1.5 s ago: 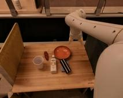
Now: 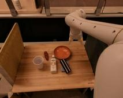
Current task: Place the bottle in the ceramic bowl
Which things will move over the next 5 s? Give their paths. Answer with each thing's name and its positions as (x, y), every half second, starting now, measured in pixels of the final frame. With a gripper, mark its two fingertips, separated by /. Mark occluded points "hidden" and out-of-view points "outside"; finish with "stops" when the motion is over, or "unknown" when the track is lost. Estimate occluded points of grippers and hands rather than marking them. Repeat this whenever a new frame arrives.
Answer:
robot's right gripper: (70, 44)/(81, 44) (70, 44)/(81, 44) (69, 44)/(81, 44) (69, 51)/(82, 51) (64, 59)/(76, 59) (61, 61)/(73, 61) (57, 64)/(70, 63) (48, 73)/(61, 70) (43, 75)/(56, 71) (32, 77)/(45, 71) (24, 71)/(38, 66)

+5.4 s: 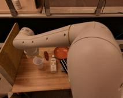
small white bottle: (54, 65) (54, 65) (54, 65) (54, 65) (54, 65) (54, 65) (54, 65) (54, 65) (54, 65) (53, 64) (52, 62)
robot's right gripper: (30, 59)/(43, 58) (33, 57)/(45, 56) (44, 50)/(55, 49) (50, 52)/(61, 52) (54, 55)/(65, 55) (54, 56)/(65, 56) (53, 62)/(64, 61) (50, 66)/(61, 65) (48, 69)/(58, 68) (45, 69)/(56, 68) (43, 66)/(53, 64)

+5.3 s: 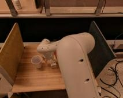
small white bottle: (52, 60) (49, 58) (48, 57) (47, 56) (49, 57) (47, 53) (45, 49) (44, 44) (44, 44) hidden hidden
dark red sausage-shaped toy: (43, 55) hidden hidden hidden hidden hidden (38, 54) stops
robot's right gripper: (46, 63)/(56, 61) (47, 61)/(57, 59) (46, 62)/(55, 60) (46, 62)/(54, 60) (51, 62)/(53, 61) (50, 60)/(51, 60) (47, 52)/(48, 52) (47, 47)/(48, 47) (47, 47)/(48, 47) (51, 42)/(52, 42) (57, 40)/(58, 39)

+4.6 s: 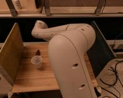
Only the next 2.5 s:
robot's right gripper: (52, 41)/(53, 40) (59, 40)/(60, 40) (61, 40)/(61, 40) (66, 42)/(66, 42) (66, 45)/(66, 45) (67, 48)/(68, 48)

